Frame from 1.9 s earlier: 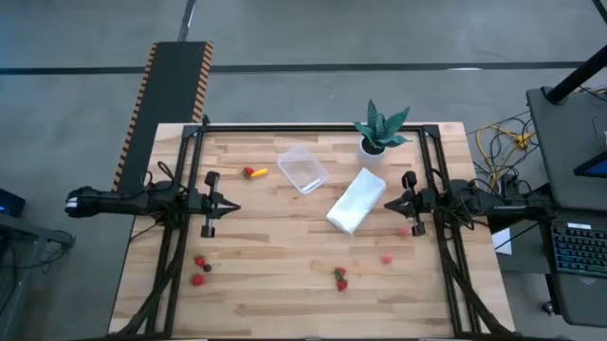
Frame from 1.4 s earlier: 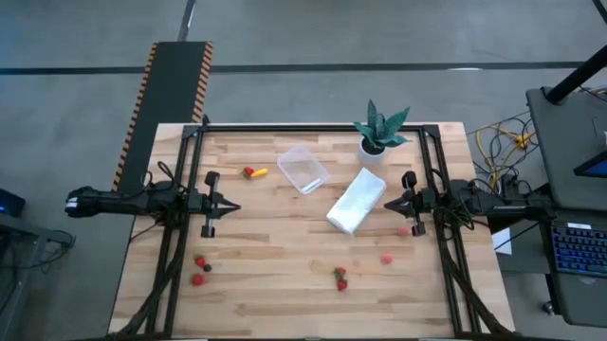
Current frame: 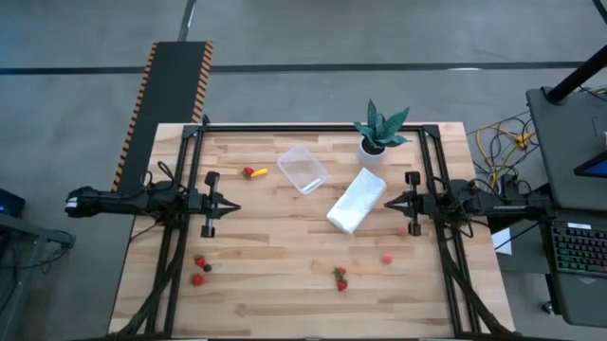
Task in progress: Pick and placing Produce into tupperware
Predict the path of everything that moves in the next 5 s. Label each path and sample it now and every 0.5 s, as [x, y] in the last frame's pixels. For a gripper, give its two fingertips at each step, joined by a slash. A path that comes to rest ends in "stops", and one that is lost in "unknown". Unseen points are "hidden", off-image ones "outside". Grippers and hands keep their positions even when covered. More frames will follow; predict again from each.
robot's left gripper: [244, 210]/[244, 210] [243, 209]/[243, 209] [222, 194]/[222, 194] [233, 172]/[233, 172] [253, 181]/[253, 181] [256, 192]/[256, 192] [268, 196]/[268, 196] [263, 179]/[263, 179] [258, 170]/[258, 174] stops
robot's right gripper: [384, 205]/[384, 205] [386, 203]/[386, 203] [386, 200]/[386, 200] [380, 191]/[380, 191] [373, 180]/[373, 180] [363, 181]/[363, 181] stops

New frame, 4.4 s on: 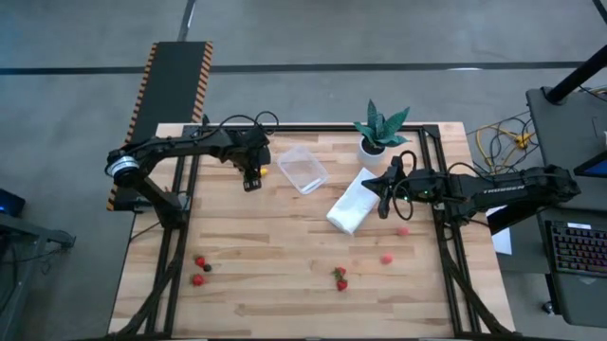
small yellow corn: [259, 172] [259, 172] [259, 172] hidden hidden [261, 161] [274, 158] [292, 158] [303, 163] stops
robot's left gripper: [256, 167]/[258, 177] [257, 166]/[258, 176] [257, 168]/[258, 178] [258, 170]/[258, 172] [258, 172]/[258, 172] [255, 167]/[256, 168] [276, 152]/[276, 153] [296, 158]/[296, 158] [303, 165]/[303, 166] stops

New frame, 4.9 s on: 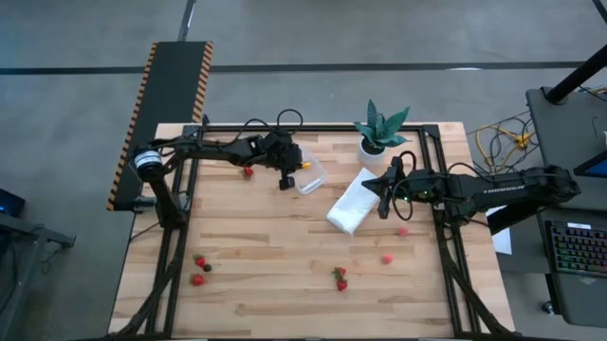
robot's left gripper: [301, 166]/[301, 166] [301, 166]/[301, 167] [300, 166]/[300, 166] [300, 165]/[300, 168] [301, 158]/[302, 164] [300, 153]/[302, 159] [278, 156]/[279, 161] [272, 160]/[273, 165] [269, 166]/[270, 172] stops
robot's right gripper: [362, 183]/[362, 183] [362, 183]/[362, 183] [362, 183]/[362, 183] [362, 183]/[362, 183] [363, 185]/[363, 185] [368, 203]/[368, 203] [391, 236]/[391, 236] [410, 232]/[410, 231] [399, 231]/[411, 226] stops

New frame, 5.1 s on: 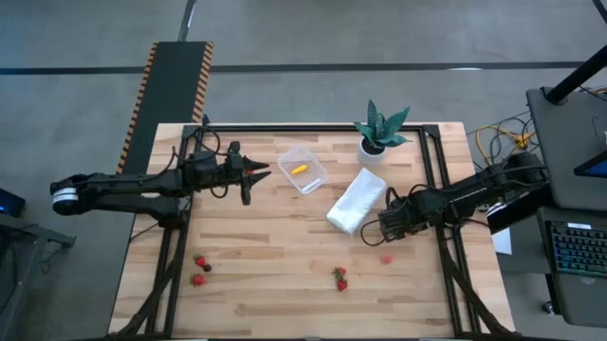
pink raspberry: [402, 231] hidden hidden hidden [348, 214] [343, 226] [340, 218] [325, 184] hidden hidden hidden
robot's right gripper: [400, 234]/[409, 231] [401, 235]/[407, 232] [388, 231]/[394, 228] [357, 223]/[358, 219] [344, 217]/[342, 210] [342, 233]/[338, 225] [340, 227]/[336, 220] [317, 186]/[318, 182] [318, 168]/[321, 164] [303, 169]/[306, 164] [306, 175]/[309, 170]

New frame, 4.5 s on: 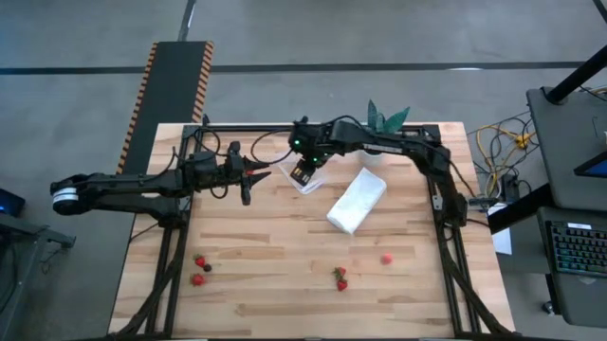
robot's left gripper: [269, 166]/[270, 172] [269, 167]/[270, 172] [269, 167]/[270, 172] [269, 167]/[270, 172] [269, 167]/[270, 172] [269, 166]/[270, 172] [251, 167]/[255, 169] [238, 169]/[243, 171] [240, 172]/[249, 176] [241, 168]/[255, 174] [242, 167]/[255, 173]
robot's right gripper: [303, 169]/[306, 164] [306, 175]/[309, 170] [310, 175]/[314, 170] [309, 176]/[316, 165] [312, 174]/[320, 162] [320, 183]/[325, 170] [332, 193]/[335, 179] [339, 195]/[342, 182] [344, 200]/[347, 185] stops

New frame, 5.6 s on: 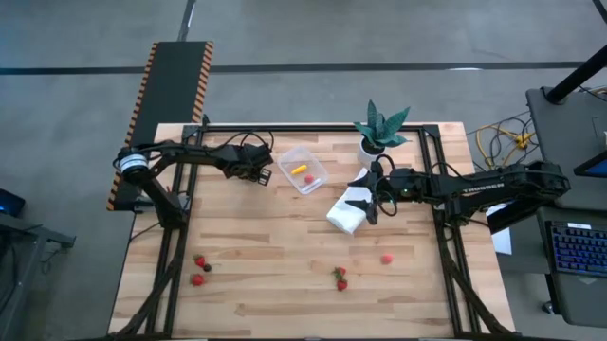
red strawberry: hidden hidden [265, 160] [284, 174] [294, 184] [300, 190] [303, 192] stops
robot's left gripper: [245, 169]/[252, 171] [245, 161]/[251, 164] [265, 157]/[270, 162] [286, 171]/[287, 178] [298, 181]/[297, 189] [306, 189]/[302, 195] [308, 190]/[305, 196] stops
robot's right gripper: [345, 201]/[348, 186] [345, 201]/[348, 186] [345, 199]/[346, 183] [348, 203]/[348, 186] [347, 208]/[347, 190] [327, 211]/[327, 190] [312, 208]/[313, 188] [308, 206]/[309, 187] [308, 202]/[309, 185] stops

